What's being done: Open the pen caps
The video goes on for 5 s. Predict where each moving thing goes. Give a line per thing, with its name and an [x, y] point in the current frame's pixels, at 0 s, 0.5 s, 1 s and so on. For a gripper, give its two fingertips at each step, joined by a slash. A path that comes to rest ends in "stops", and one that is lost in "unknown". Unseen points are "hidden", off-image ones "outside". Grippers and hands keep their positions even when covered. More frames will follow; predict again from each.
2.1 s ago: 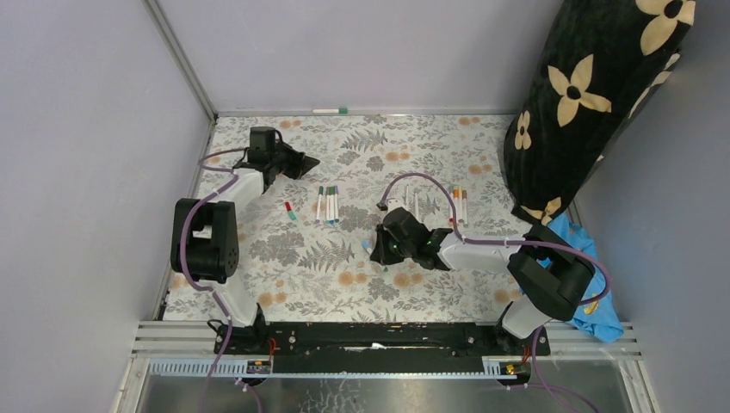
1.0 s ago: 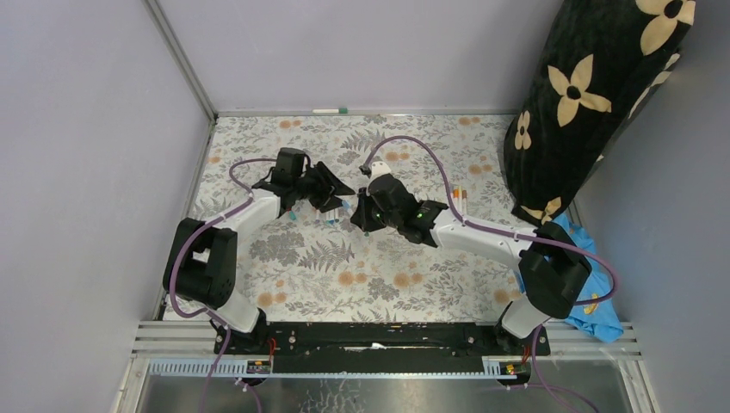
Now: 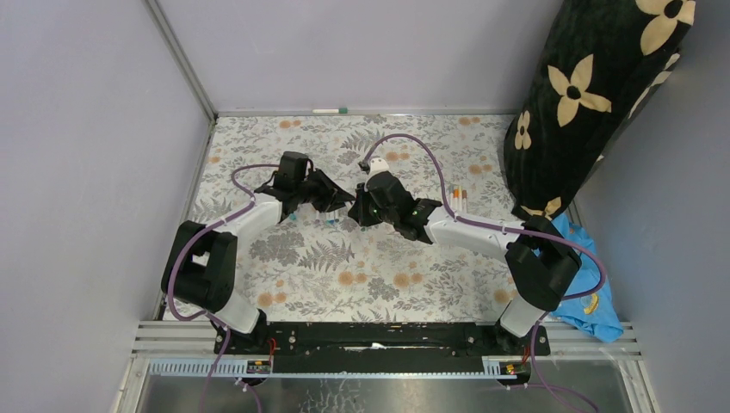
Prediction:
white pen with blue cap: [357, 217] [363, 210] hidden [404, 209] hidden [410, 206] stops
blue pen cap: [348, 203] hidden hidden hidden hidden [294, 208] stops
robot's left gripper: [353, 200]/[355, 198] [354, 189]/[355, 188] [328, 166]/[330, 164] [296, 194]/[298, 193] [291, 210]/[293, 209] [288, 211]/[296, 208] [288, 208]/[301, 202] [301, 187]/[316, 181] [308, 189]/[321, 185] [308, 192]/[320, 189] [312, 190]/[315, 190]
robot's right gripper: [352, 212]/[352, 212] [357, 208]/[357, 208] [378, 236]/[378, 236] [398, 209]/[398, 209] [407, 202]/[407, 202] [414, 197]/[417, 197] [412, 199]/[420, 199] [411, 193]/[420, 192] stops

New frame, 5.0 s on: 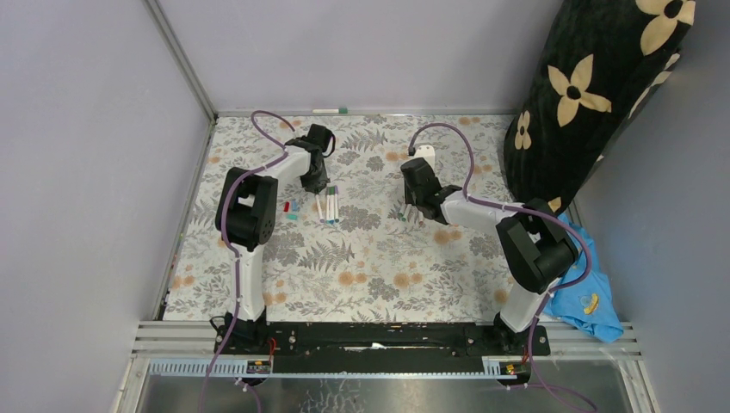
white pen with green cap: [318, 203] [317, 205] [318, 195] [329, 193] [337, 197] [340, 195] [341, 195] [343, 196] [350, 199] [355, 202] [351, 238]
green pen cap: [317, 191] [315, 193] [314, 180] [325, 178] [331, 182] [334, 180] [335, 180] [335, 180] [344, 183] [349, 186] [343, 224]
robot's left gripper: [312, 190]/[315, 190] [312, 192]/[314, 192] [311, 178]/[313, 177] [324, 176]/[325, 175] [333, 182]/[334, 181] [334, 178]/[335, 177] [334, 177]/[335, 176] [333, 177]/[334, 177] [338, 177]/[339, 176] [344, 180]/[345, 179] [330, 149]/[330, 149]
robot's right gripper: [412, 191]/[421, 190] [411, 189]/[421, 187] [387, 193]/[396, 190] [352, 200]/[361, 196] [338, 196]/[346, 193] [335, 195]/[343, 192] [334, 196]/[339, 195] [338, 196]/[338, 196] [344, 198]/[344, 198] [352, 203]/[352, 203] [349, 238]/[349, 238]

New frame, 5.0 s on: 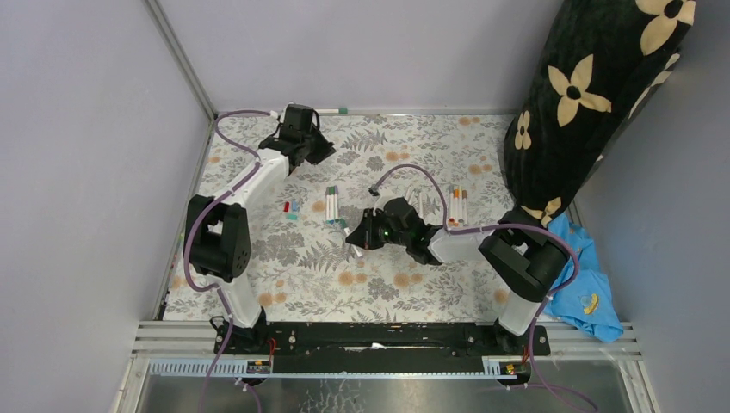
white pen with green cap: [351, 238] [349, 211] [347, 204] [346, 201] [346, 201] [347, 203] [349, 205] [356, 214] [358, 250] [369, 227] [401, 208]
green pen cap: [343, 224] [341, 195] [340, 188] [340, 186] [340, 186] [341, 187] [342, 189] [349, 192] hidden hidden hidden
robot's left gripper: [330, 149]/[330, 149] [328, 179]/[339, 170] [332, 187]/[343, 178] [342, 190]/[349, 183] [342, 189]/[347, 185] [340, 189]/[344, 185] [340, 186]/[342, 185] [348, 191]/[350, 190] [315, 157]/[317, 155] [303, 169]/[305, 168] [299, 194]/[301, 194]
robot's right gripper: [349, 238]/[349, 238] [347, 211]/[347, 211] [346, 204]/[346, 204] [342, 201]/[342, 201] [342, 200]/[342, 200] [342, 203]/[342, 203] [343, 204]/[343, 204] [354, 207]/[354, 207] [354, 255]/[354, 255] [364, 217]/[364, 217] [400, 199]/[400, 199]

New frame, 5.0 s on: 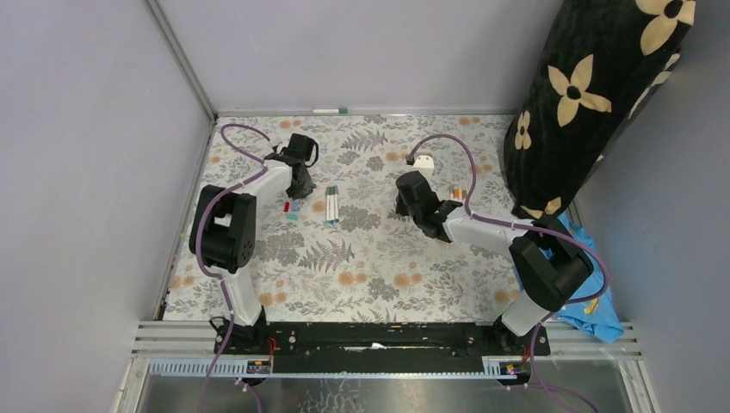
robot's left gripper: [299, 196]/[301, 195] [295, 201]/[303, 198] [293, 199]/[304, 195] [292, 195]/[304, 190] [289, 188]/[304, 181] stops
robot's right gripper: [401, 198]/[401, 198] [413, 200]/[413, 200] [417, 204]/[421, 204] [416, 201]/[423, 201] [395, 178]/[405, 177] [346, 199]/[356, 195] [336, 206]/[346, 202] [333, 206]/[343, 203] [333, 206]/[343, 202] [338, 209]/[347, 205] [343, 208]/[344, 208]

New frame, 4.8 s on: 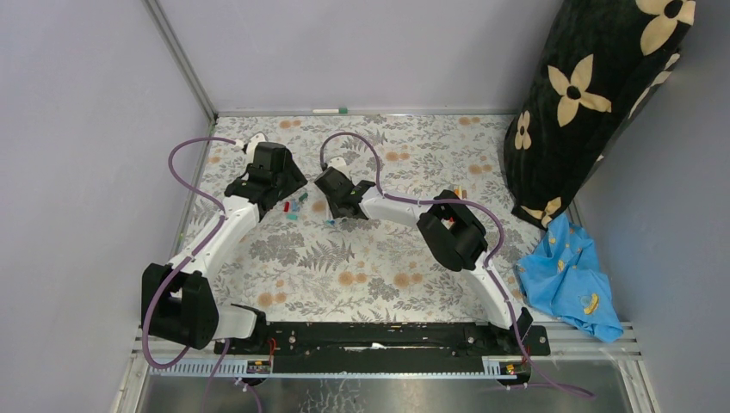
white pen with purple cap: [340, 206] [346, 209] [349, 210] [350, 212] [350, 212] [350, 212] [351, 212] [351, 210] [350, 208] [351, 206] [366, 218]
robot's left gripper: [284, 189]/[301, 178] [284, 189]/[302, 177] [319, 199]/[333, 185] [338, 203]/[350, 189] [343, 200]/[351, 190] [346, 198]/[351, 191] [348, 197]/[348, 196] [349, 195]/[349, 195] [348, 192]/[348, 192] [348, 187]/[348, 187] [345, 185]/[345, 185]
robot's right gripper: [339, 209]/[348, 206] [347, 210]/[347, 210] [357, 212]/[357, 212] [356, 216]/[356, 216] [354, 214]/[354, 214] [354, 214]/[354, 214] [355, 215]/[355, 215] [353, 214]/[357, 213] [348, 208]/[353, 206] [351, 202]/[351, 202] [353, 203]/[353, 203]

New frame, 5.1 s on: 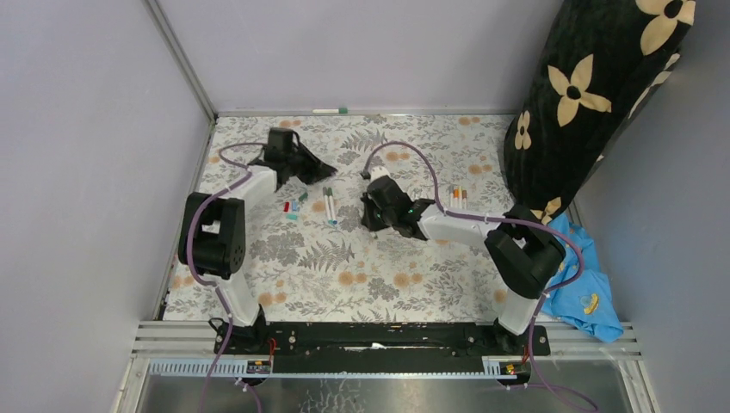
white pen with purple cap: [371, 222] [384, 226] [404, 213] [413, 207] stops
purple pen cap: hidden [314, 173] hidden [300, 206] stops
robot's left gripper: [333, 170]/[333, 170] [313, 167]/[313, 167] [301, 202]/[301, 202] [294, 206]/[301, 203] [294, 206]/[301, 203] [292, 202]/[304, 196] [290, 197]/[308, 187] [285, 199]/[304, 187] [283, 199]/[302, 187] stops
robot's right gripper: [365, 220]/[365, 220] [382, 224]/[382, 224] [408, 200]/[408, 200] [415, 201]/[415, 201] [411, 200]/[417, 200] [403, 192]/[411, 191] [343, 199]/[352, 195] [327, 207]/[337, 202] [331, 207]/[340, 203] [332, 209]/[340, 205] [341, 209]/[341, 209]

